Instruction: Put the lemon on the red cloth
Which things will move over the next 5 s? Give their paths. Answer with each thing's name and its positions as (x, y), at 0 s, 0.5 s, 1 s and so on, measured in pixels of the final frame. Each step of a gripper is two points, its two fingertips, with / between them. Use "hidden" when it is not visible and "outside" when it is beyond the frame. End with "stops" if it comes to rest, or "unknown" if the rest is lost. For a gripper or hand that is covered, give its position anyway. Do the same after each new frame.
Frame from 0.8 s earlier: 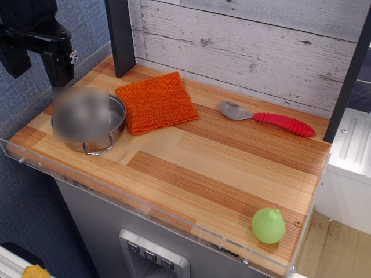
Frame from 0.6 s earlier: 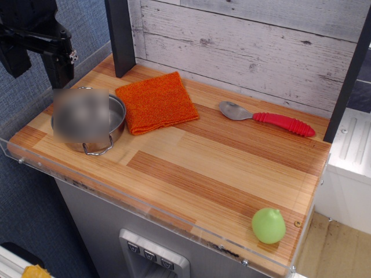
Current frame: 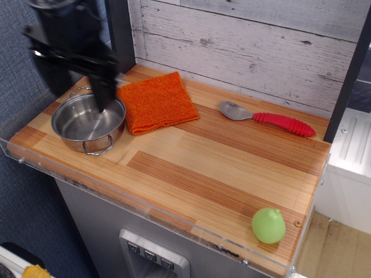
green pear-shaped toy fruit: (268, 226) (268, 226) (268, 226) (268, 226) (268, 226) (268, 225) (265, 223) (259, 223) (253, 211) (241, 157) (219, 124)
black robot gripper: (59, 95)/(103, 111) (137, 136)/(180, 160) (202, 177)/(246, 210) (240, 200)/(284, 236) (245, 207)/(288, 242) (241, 210)/(283, 244) (239, 215)/(279, 248) (238, 220)/(274, 247) (234, 210)/(269, 233) (221, 160)/(258, 178) (202, 129)/(235, 142)

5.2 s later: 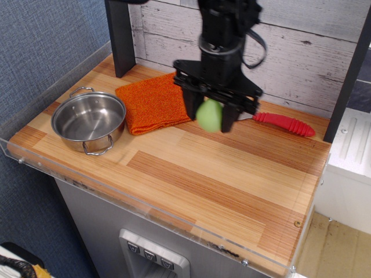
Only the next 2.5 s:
green pear-shaped toy fruit: (210, 115) (177, 94) (152, 91) stops
black robot gripper: (193, 119)/(225, 131) (162, 99)/(192, 109) (139, 97)/(166, 103) (135, 95)/(165, 101) (132, 93)/(164, 99) (129, 92)/(163, 97)

